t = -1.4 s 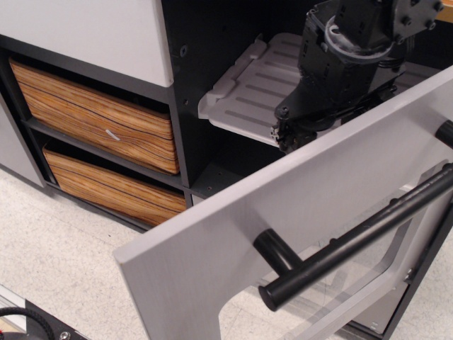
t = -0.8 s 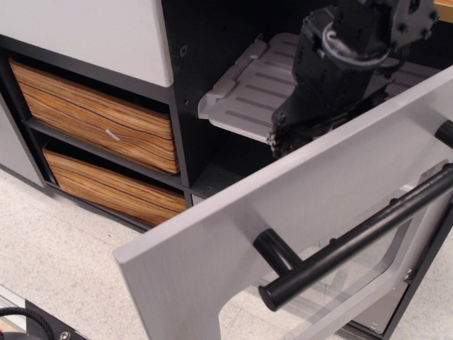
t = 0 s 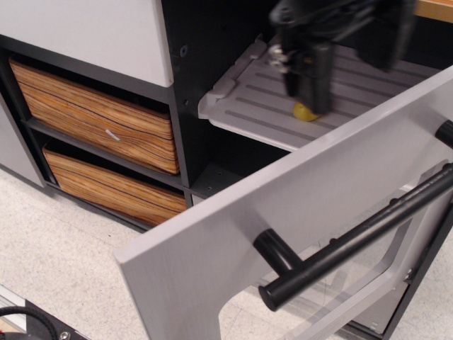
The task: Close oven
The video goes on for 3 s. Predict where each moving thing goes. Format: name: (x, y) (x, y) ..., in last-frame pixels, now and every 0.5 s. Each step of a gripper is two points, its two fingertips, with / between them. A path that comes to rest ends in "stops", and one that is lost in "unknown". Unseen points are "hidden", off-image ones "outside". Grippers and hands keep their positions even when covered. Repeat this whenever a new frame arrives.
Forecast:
gray oven door with black handle: (302, 231) (302, 231) (302, 231) (286, 193) (282, 147) (301, 126) (304, 122)
black robot gripper: (319, 115)/(386, 70) (375, 137)/(439, 91) (406, 216)/(452, 166) (368, 154)/(419, 107) (337, 116)/(391, 72) (326, 166)/(384, 126) (282, 183)/(330, 151)

